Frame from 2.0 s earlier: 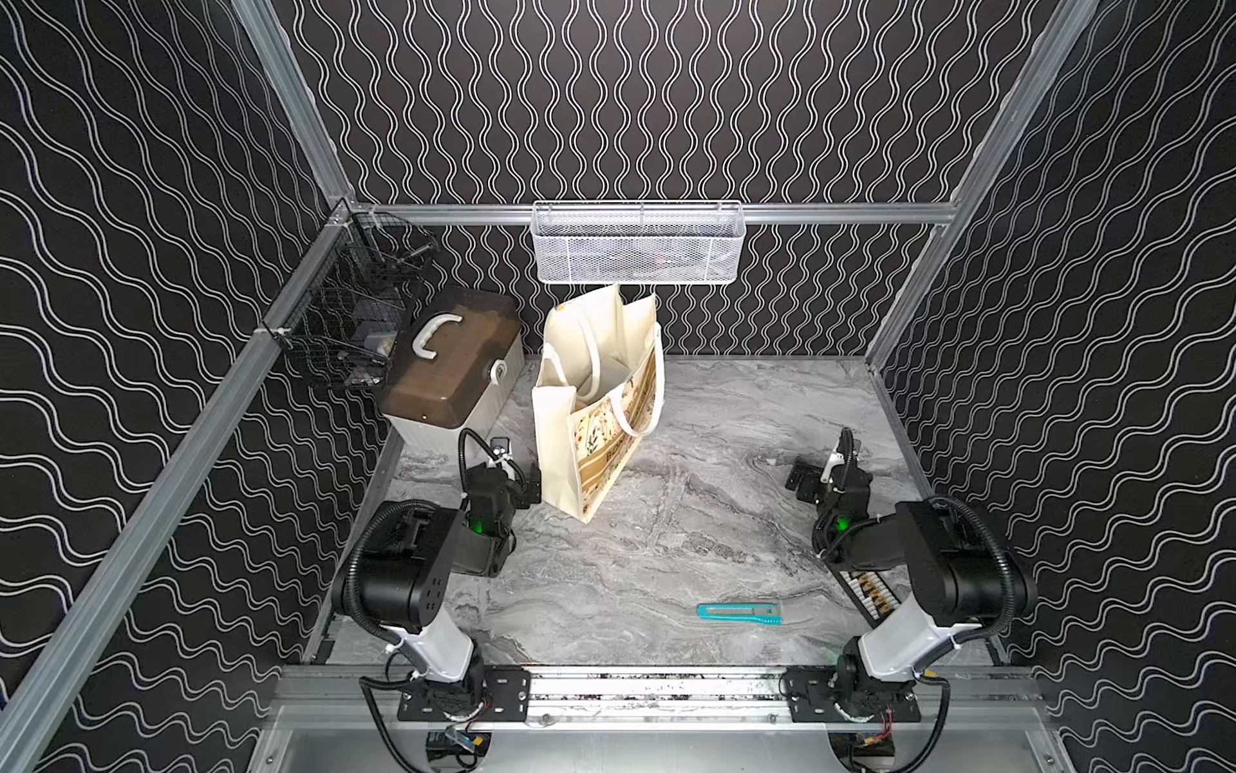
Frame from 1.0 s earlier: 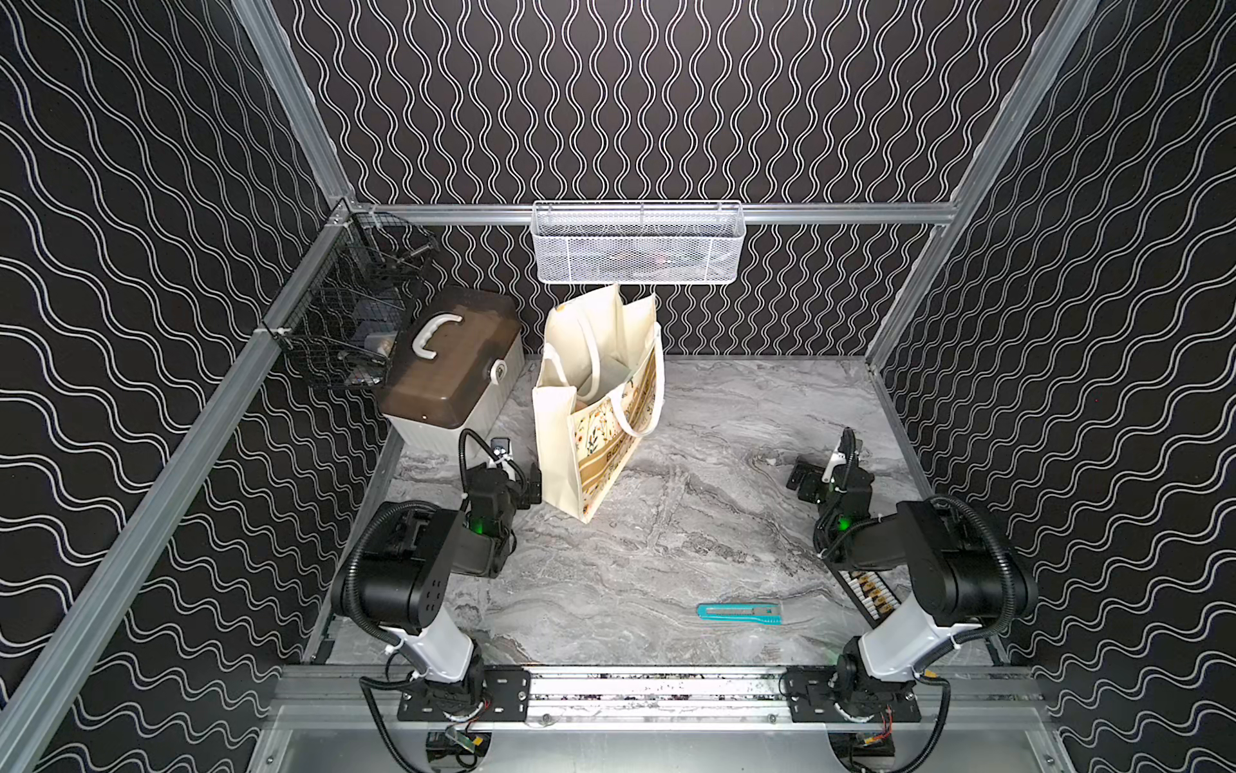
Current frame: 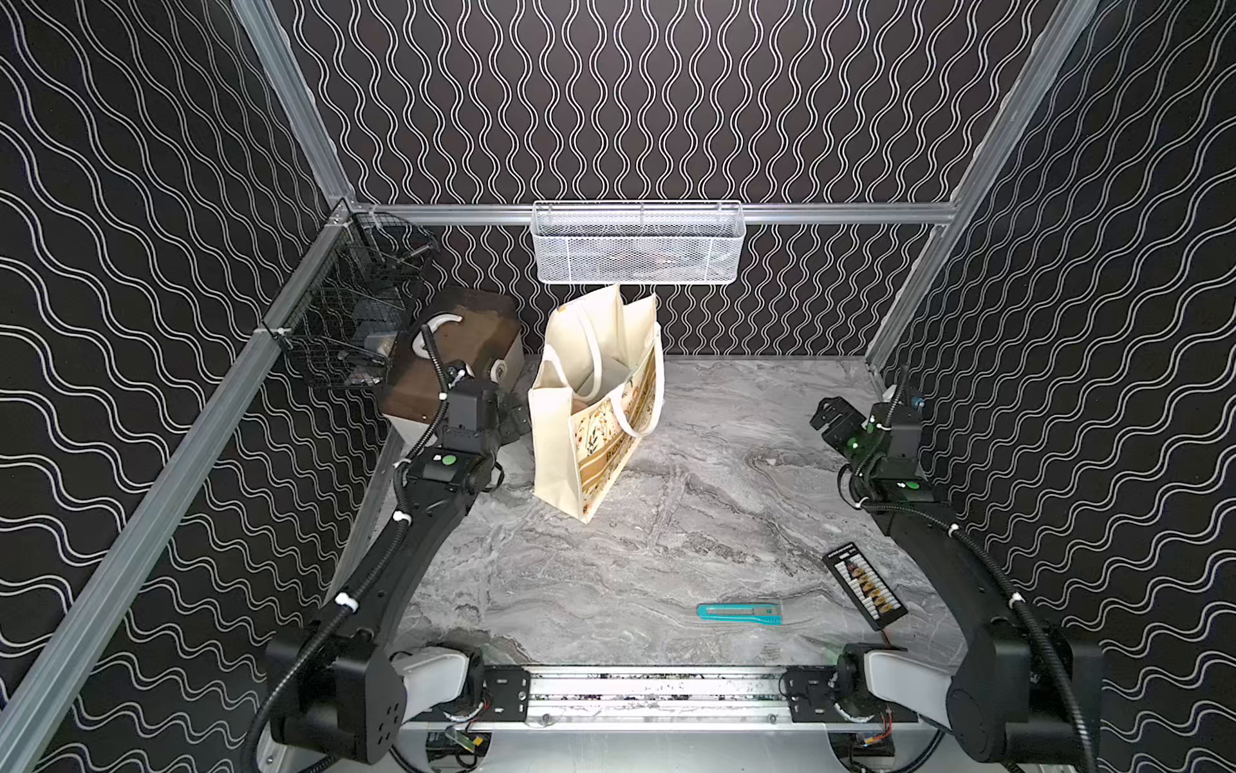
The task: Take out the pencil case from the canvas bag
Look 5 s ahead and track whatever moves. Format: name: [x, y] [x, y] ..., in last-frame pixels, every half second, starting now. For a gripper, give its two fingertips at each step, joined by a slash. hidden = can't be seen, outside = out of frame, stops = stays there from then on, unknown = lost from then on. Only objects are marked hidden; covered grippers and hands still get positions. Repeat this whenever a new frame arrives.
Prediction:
cream canvas tote bag: [597, 402] [597, 402] [597, 402] [597, 402] [597, 402] [606, 407] [664, 432] [679, 439] [680, 439] [673, 437] [642, 435]
translucent white pencil case: hidden hidden hidden hidden [608, 383] [621, 389] [670, 415] [683, 421] [684, 421] [680, 420] [648, 414]
left gripper: [527, 414]/[519, 404] [537, 417]/[529, 402] [538, 416]/[532, 398] [537, 417]/[532, 398] [538, 417]/[533, 398] [557, 396]/[550, 373] [607, 407]/[605, 384] [652, 405]/[650, 384] [653, 394]/[653, 386] [645, 385]/[645, 377] [622, 378]/[622, 370]
right gripper: [811, 419]/[827, 398] [780, 390]/[803, 369] [702, 386]/[721, 362] [650, 367]/[670, 344] [642, 366]/[654, 352] [664, 375]/[671, 366] [733, 402]/[738, 395] [757, 420]/[761, 414] [757, 427]/[761, 421] [749, 429]/[753, 423] [718, 443]/[722, 437]

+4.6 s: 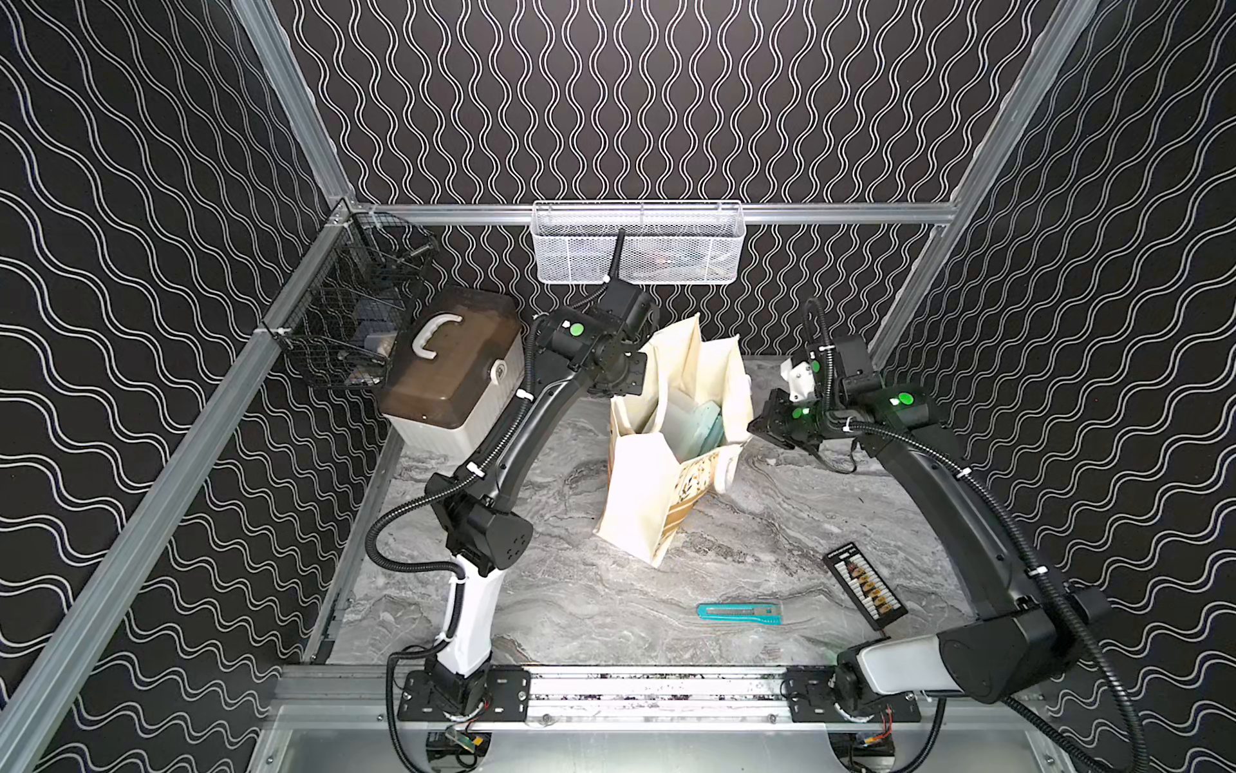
cream canvas tote bag: [672, 437] [635, 434] [598, 432] [586, 439] [589, 452] [599, 470] [603, 483] [605, 491] stops
translucent white pencil case: [680, 419] [640, 412] [599, 405] [590, 409] [599, 425] [600, 443] [598, 456] stops
left gripper: [643, 383]/[643, 375] [617, 377]/[617, 369] [592, 371]/[592, 364] [583, 377]/[583, 370] [583, 390]/[583, 383] [583, 407]/[583, 399] [584, 420]/[584, 412] stops
right gripper: [747, 429]/[751, 423] [711, 446]/[715, 440] [675, 463]/[679, 457] [662, 470]/[666, 464] [643, 501]/[647, 493] [632, 533]/[632, 512] [616, 522]/[619, 503] [584, 524]/[589, 504] [570, 524]/[574, 502] [564, 513]/[568, 495] [569, 515]/[575, 502]

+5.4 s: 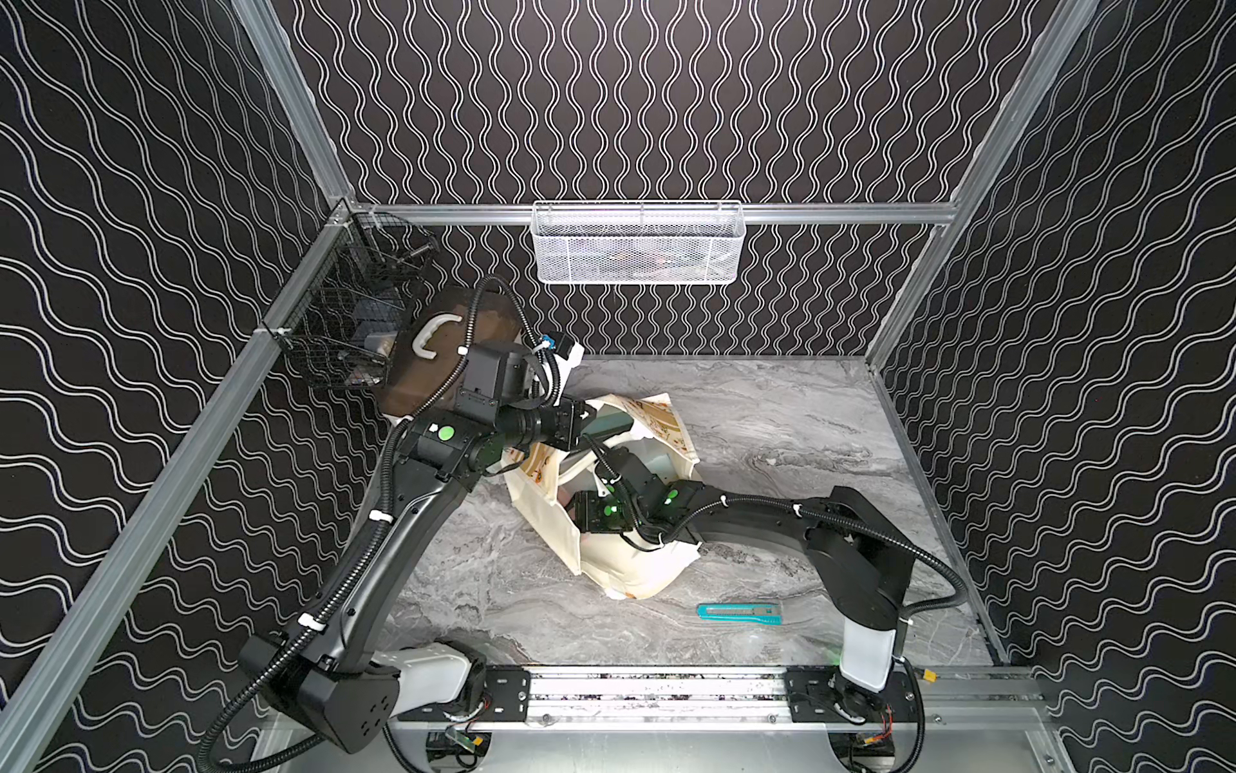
cream canvas tote bag: [605, 495] [601, 491] [597, 487] [590, 483] [582, 478] [580, 472] [583, 464] [586, 461] stops
pink pencil case: [570, 501] [587, 506] [604, 511] [637, 511] [699, 485] [752, 436] [775, 404] [795, 395] [815, 386] stops
translucent white pencil case: [597, 464] [599, 459] [601, 453] [593, 453] [576, 455] [575, 450] [579, 443] stops
left gripper: [587, 425]/[587, 417] [582, 421]/[582, 414] [577, 418]/[577, 410] [568, 412]/[568, 405] [558, 405]/[558, 397] [560, 393]/[560, 385] [567, 383]/[567, 375] stops
right gripper: [566, 512]/[572, 501] [593, 517]/[598, 505] [619, 521]/[625, 509] [659, 525]/[664, 513] [725, 514]/[725, 499] [772, 473]/[769, 456] [786, 435]/[785, 418] [810, 421]/[807, 405] [834, 407]/[829, 392] [841, 402]/[835, 386] [839, 416]/[831, 390]

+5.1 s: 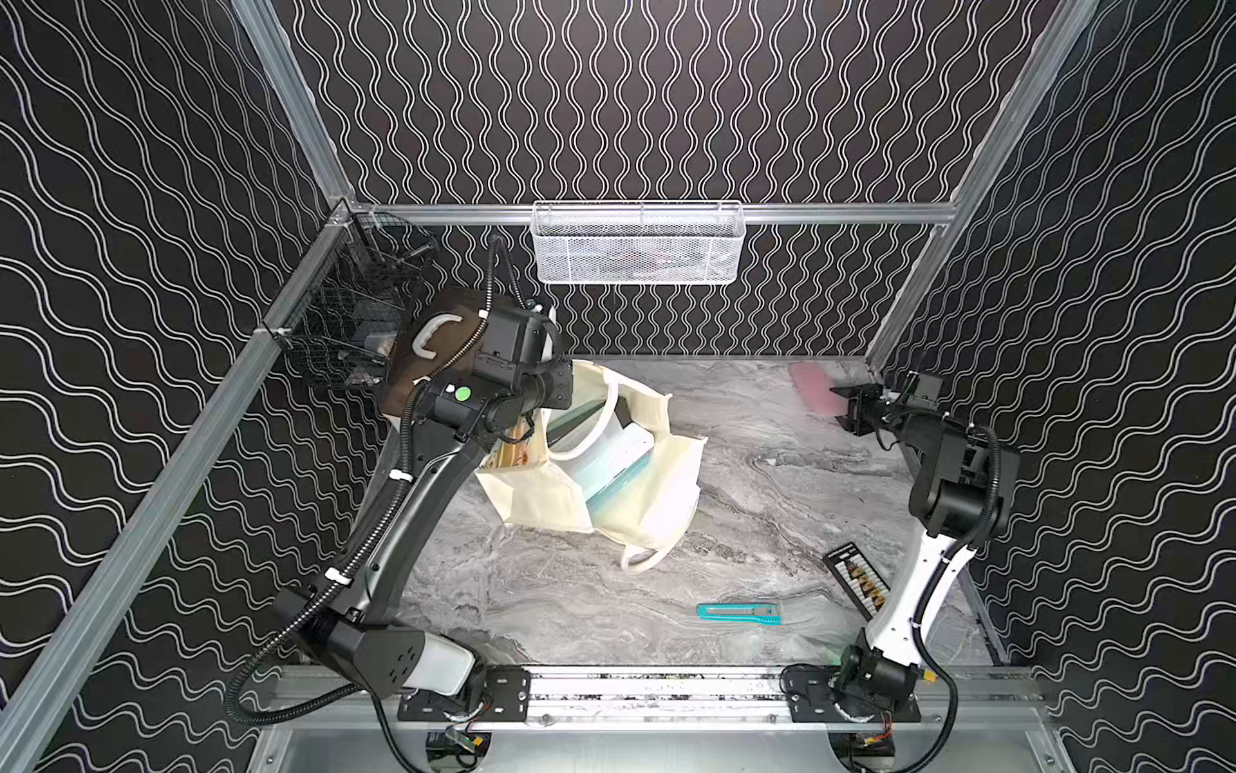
cream canvas tote bag: [593, 460] [593, 462] [595, 464] [604, 472] [606, 477] [606, 482] [609, 487] [613, 491] stops
translucent white pencil case: [587, 441] [587, 441] [591, 442] [602, 446] [605, 449] [605, 453] [605, 459] [607, 462] [611, 462] stops
left gripper: [572, 388]/[572, 381] [572, 388]/[572, 381] [574, 390]/[574, 383] [583, 394]/[583, 386] [586, 400]/[586, 392] [587, 404]/[587, 396] [587, 410]/[587, 402] [588, 419]/[588, 411] [590, 426]/[590, 418] [594, 430]/[594, 422] [598, 436]/[598, 428]
right gripper: [838, 419]/[830, 390] [842, 429]/[838, 396] [858, 431]/[847, 400] [778, 458]/[768, 437] [724, 513]/[705, 487] [664, 538]/[649, 514] [641, 528]/[638, 501] [645, 506]/[645, 478] [644, 484]/[649, 458] [632, 475]/[642, 450] [634, 463]/[646, 438]

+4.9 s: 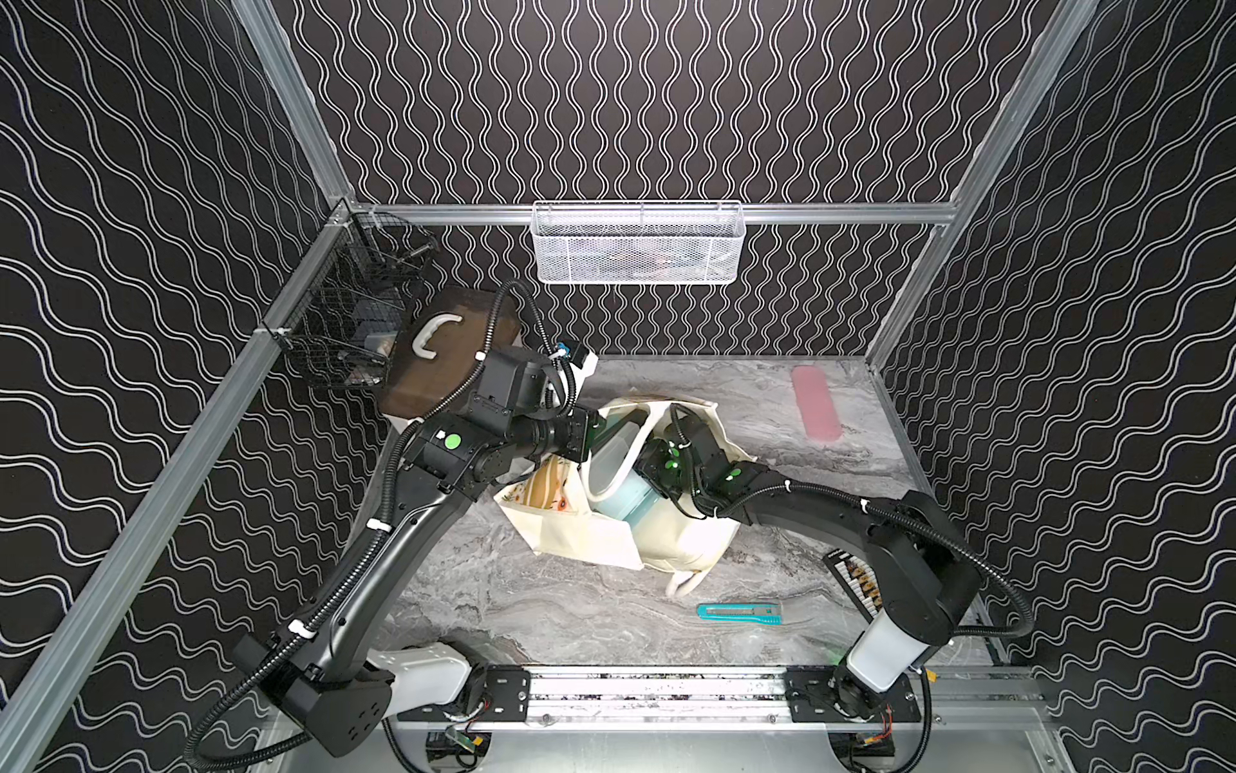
cream canvas tote bag: [622, 489] [622, 483] [625, 482] [633, 486] [643, 490] [658, 494] [645, 488] [626, 482] [609, 478] [597, 476] [593, 478]
translucent white pencil case: [616, 460] [620, 460] [625, 460] [631, 464] [640, 472] [651, 489] [666, 491] [690, 474] [741, 467] [773, 468] [770, 480]
left gripper: [597, 435]/[597, 427] [603, 439]/[603, 431] [607, 441]/[607, 433] [610, 441]/[610, 433] [612, 434]/[612, 426] [612, 418]/[612, 410] [606, 410]/[606, 403] [598, 403]/[598, 395] [587, 396]/[587, 389] [577, 394]/[577, 386] [570, 398]/[570, 391]
right gripper: [635, 466]/[647, 441] [627, 451]/[643, 428] [625, 445]/[642, 422] [631, 447]/[648, 425] [639, 451]/[652, 430] [648, 459]/[656, 438] [674, 463]/[672, 440] [711, 449]/[701, 421] [747, 436]/[743, 409] [764, 432]/[773, 412] [754, 440]/[782, 432]

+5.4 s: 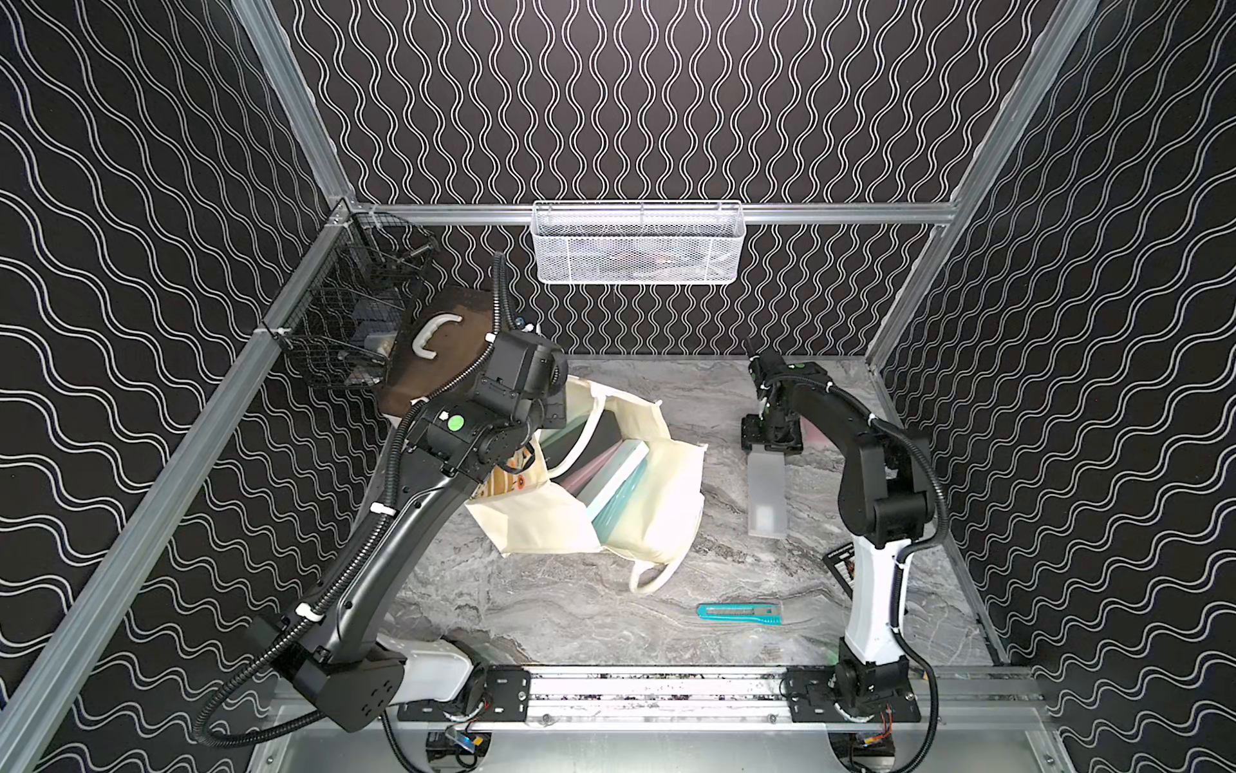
translucent white pencil case: [767, 489] [763, 496] [763, 497] [763, 497] [763, 496] [763, 494] [769, 471] [786, 443] [810, 426] [821, 445] [832, 464]
left gripper: [564, 402]/[564, 394] [567, 397]/[567, 390] [580, 384]/[580, 376] [587, 379]/[587, 371] [587, 379]/[587, 372] [584, 383]/[584, 375] [583, 387]/[583, 380] [585, 390]/[585, 382] stops
right gripper: [745, 446]/[790, 448] [742, 447]/[791, 452] [749, 479]/[790, 486] [742, 504]/[790, 513] [738, 510]/[787, 518] [741, 510]/[785, 516] [750, 494]/[788, 499] [772, 472]/[808, 473] [800, 463]/[835, 461] [813, 482]/[848, 480] [827, 501]/[861, 499]

